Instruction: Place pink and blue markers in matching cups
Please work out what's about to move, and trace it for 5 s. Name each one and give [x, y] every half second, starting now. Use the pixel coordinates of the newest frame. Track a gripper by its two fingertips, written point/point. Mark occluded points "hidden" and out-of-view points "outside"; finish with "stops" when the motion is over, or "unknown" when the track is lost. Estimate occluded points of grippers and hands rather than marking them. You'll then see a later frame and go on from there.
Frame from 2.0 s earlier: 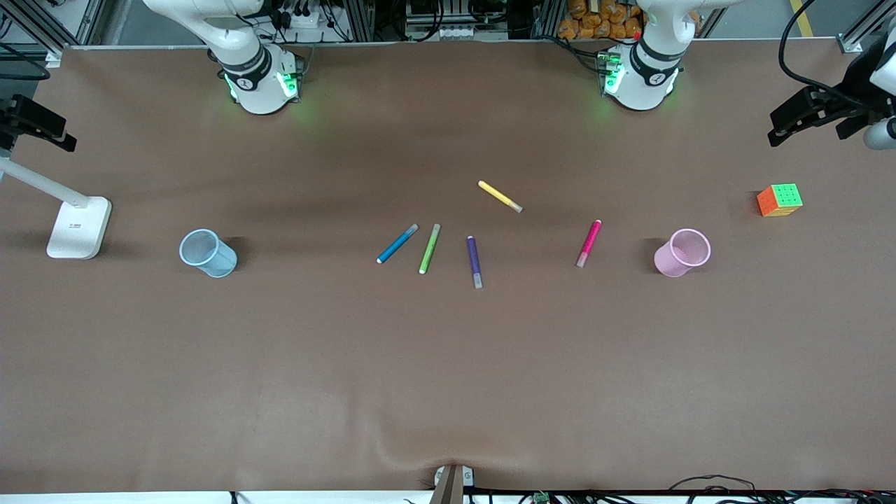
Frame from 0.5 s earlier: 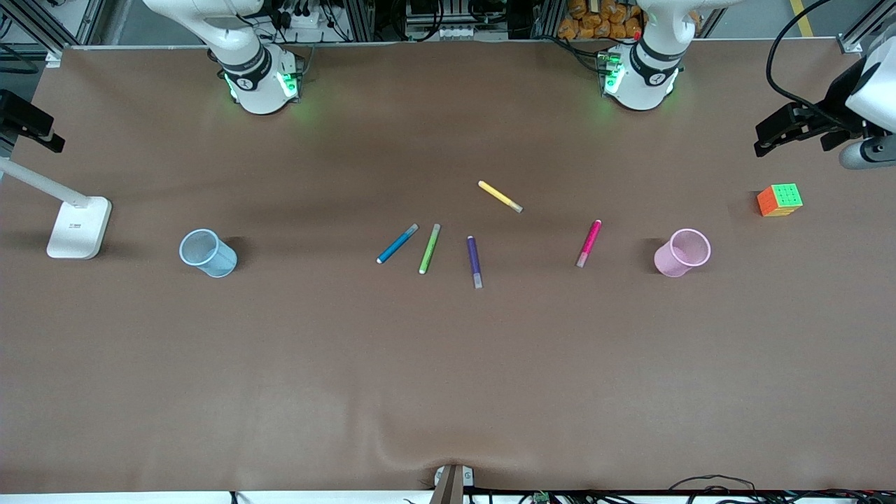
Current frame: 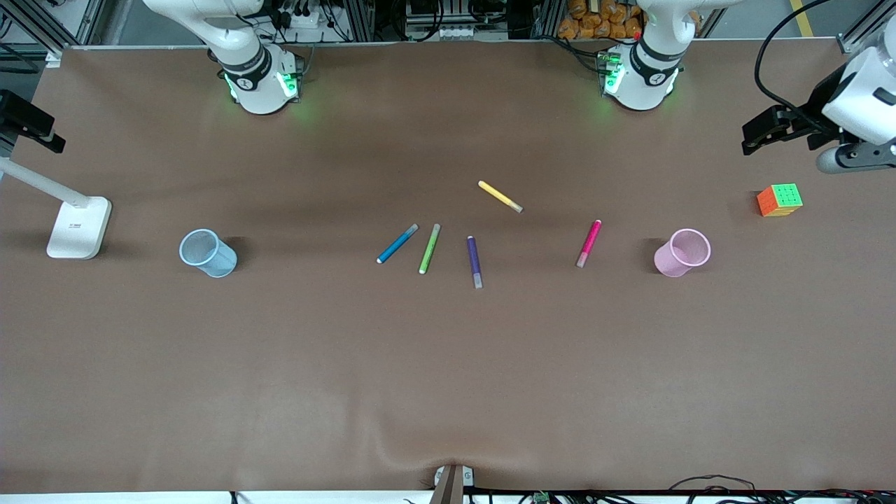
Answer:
robot's left gripper: [749, 153]/[809, 147] [727, 156]/[786, 153] [714, 161]/[771, 157] [686, 181]/[739, 179] [656, 215]/[704, 214] [613, 212]/[656, 217] [594, 214]/[634, 221] [590, 229]/[627, 239] [576, 237]/[610, 245] [579, 248]/[604, 254] [581, 248]/[595, 252]
robot's right gripper: outside/[61, 147] [5, 146]/[67, 147] [3, 147]/[65, 148] [1, 149]/[64, 150] [10, 151]/[71, 152] [11, 148]/[73, 150] [23, 158]/[81, 159] [35, 167]/[92, 167] [44, 175]/[99, 175] [78, 195]/[130, 194] [104, 210]/[152, 209]

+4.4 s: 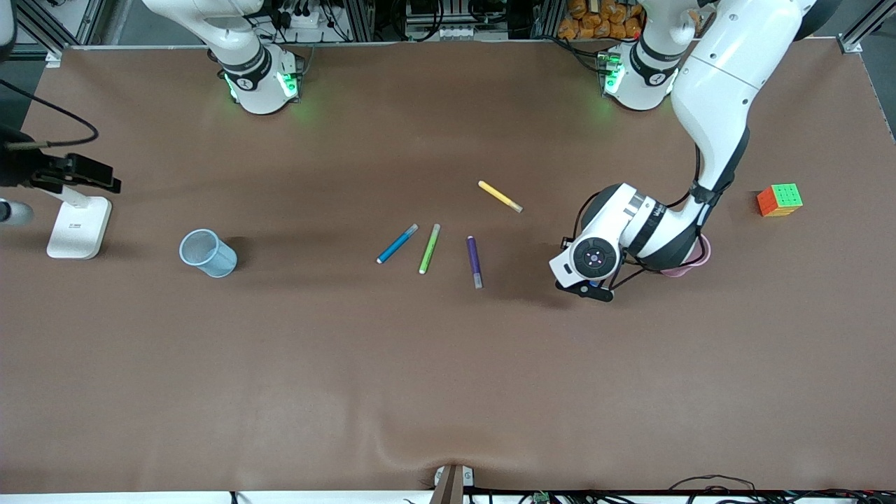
robot's left gripper: [579, 246]/[606, 252] [580, 248]/[598, 252] [581, 248]/[595, 252] [584, 249]/[590, 251] [585, 253]/[592, 254] [600, 259]/[607, 260] [620, 256]/[628, 257] [644, 251]/[653, 251] [675, 247]/[685, 246] [704, 242]/[714, 241] [718, 244]/[727, 242]
robot's right gripper: [65, 188]/[118, 187] [103, 212]/[152, 211] [113, 199]/[162, 207] [178, 187]/[222, 204] [237, 181]/[276, 204] [304, 177]/[334, 206] [352, 182]/[375, 212] [384, 181]/[404, 209] [393, 187]/[412, 214] [394, 196]/[410, 223] [395, 206]/[409, 228]

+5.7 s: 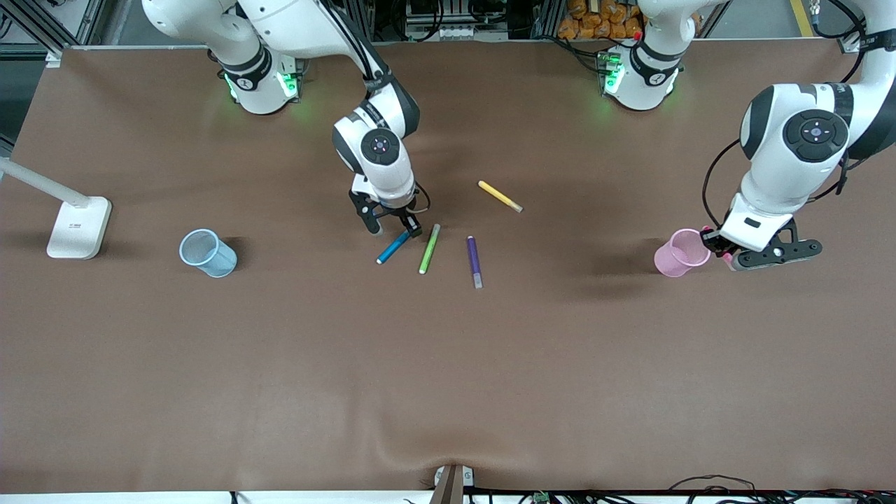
pink marker: [718, 248] [725, 255] [713, 252] [707, 252] [698, 253] [689, 255] stops
blue marker: [398, 244] [398, 244] [377, 240] hidden hidden [215, 237] [205, 233] [206, 240] [208, 246] stops
robot's left gripper: [721, 255]/[730, 253] [726, 260]/[733, 259] [714, 258]/[721, 256] [706, 257]/[714, 255] [698, 256]/[707, 254] [679, 259]/[715, 252] [685, 259]/[729, 251] [707, 252]/[755, 244] [737, 253]/[790, 246] [756, 250]/[813, 241] [752, 245]/[809, 237]
robot's right gripper: [401, 212]/[413, 233] [407, 225]/[413, 235] [397, 225]/[400, 231] [341, 216]/[344, 222] [288, 202]/[293, 207] [230, 194]/[237, 198] [209, 195]/[215, 199] [214, 202]/[219, 206] [207, 210]/[215, 216] [183, 209]/[211, 228] [154, 210]/[187, 227]

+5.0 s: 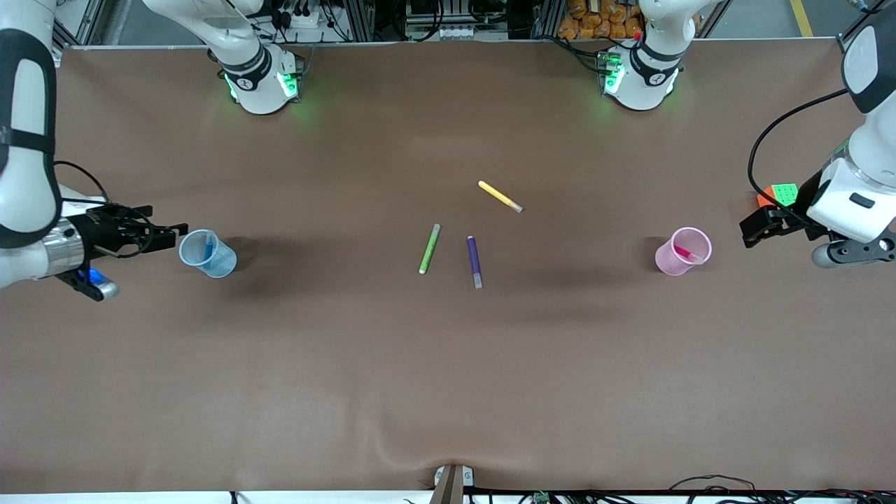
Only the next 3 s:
robot's left gripper: [752, 245]/[810, 237] [757, 219]/[818, 210] [746, 191]/[806, 182] [744, 178]/[804, 169] [745, 163]/[805, 153] [760, 145]/[818, 134] [772, 138]/[832, 126]
robot's right gripper: [153, 210]/[186, 227] [119, 219]/[155, 230] [78, 198]/[119, 206] [11, 167]/[62, 173] [22, 164]/[74, 163] [27, 153]/[78, 152] [20, 156]/[76, 154]

